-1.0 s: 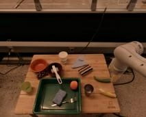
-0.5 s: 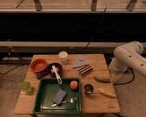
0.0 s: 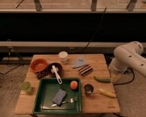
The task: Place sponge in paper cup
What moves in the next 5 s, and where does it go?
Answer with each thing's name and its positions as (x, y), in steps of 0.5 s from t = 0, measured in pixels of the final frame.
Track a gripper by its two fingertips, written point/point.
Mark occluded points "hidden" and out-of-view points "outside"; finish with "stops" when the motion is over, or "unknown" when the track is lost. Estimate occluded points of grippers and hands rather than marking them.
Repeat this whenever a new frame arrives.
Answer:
robot's right gripper: (112, 83)/(108, 70) (112, 83)/(108, 70) (112, 83)/(108, 70) (110, 83)/(106, 70) (95, 86)/(89, 73) (78, 90)/(71, 78) (63, 97)/(53, 87) (56, 108)/(44, 99) (59, 102)/(47, 94) (65, 99)/(54, 92) (67, 100)/(55, 94)

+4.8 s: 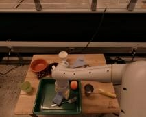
blue sponge: (60, 97) (60, 97) (60, 97) (59, 97) (60, 96) (59, 89) (57, 75) (57, 72) (59, 66) (63, 58) (62, 54)
robot's right gripper: (67, 100)/(56, 93) (66, 102)/(54, 95) (64, 103)/(54, 95) (63, 103)/(53, 95) (61, 100)/(57, 97) (60, 91)/(59, 91) (58, 77)/(57, 76) (58, 72)/(57, 71) (60, 71)/(59, 70) (63, 61)/(62, 61) (63, 57)/(62, 56)

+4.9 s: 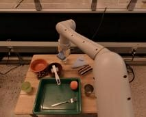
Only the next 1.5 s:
robot's right gripper: (63, 56)/(62, 56) (66, 58)/(60, 54) (67, 58)/(58, 48) (66, 57)/(57, 47)

